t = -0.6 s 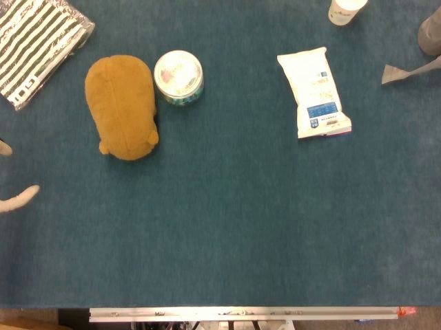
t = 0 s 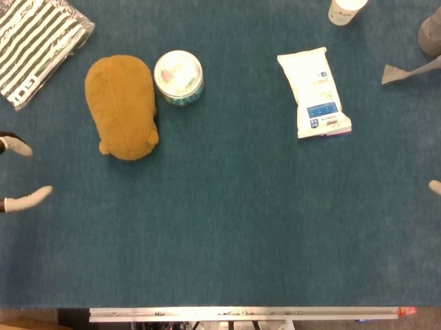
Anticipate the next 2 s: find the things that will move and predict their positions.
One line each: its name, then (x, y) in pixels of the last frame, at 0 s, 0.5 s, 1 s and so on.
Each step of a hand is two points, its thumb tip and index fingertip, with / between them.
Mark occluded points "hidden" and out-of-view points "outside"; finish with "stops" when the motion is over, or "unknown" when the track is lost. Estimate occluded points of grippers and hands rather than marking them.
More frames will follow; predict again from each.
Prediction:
left robot hand: (50, 188)/(30, 153) (60, 180)/(55, 172) (65, 172)/(67, 190) (72, 170)/(76, 201) (79, 167)/(84, 213)
right robot hand: (431, 184)/(440, 165) (367, 193)/(407, 180) (331, 197)/(372, 193) (317, 194)/(346, 202) (304, 192)/(321, 212)

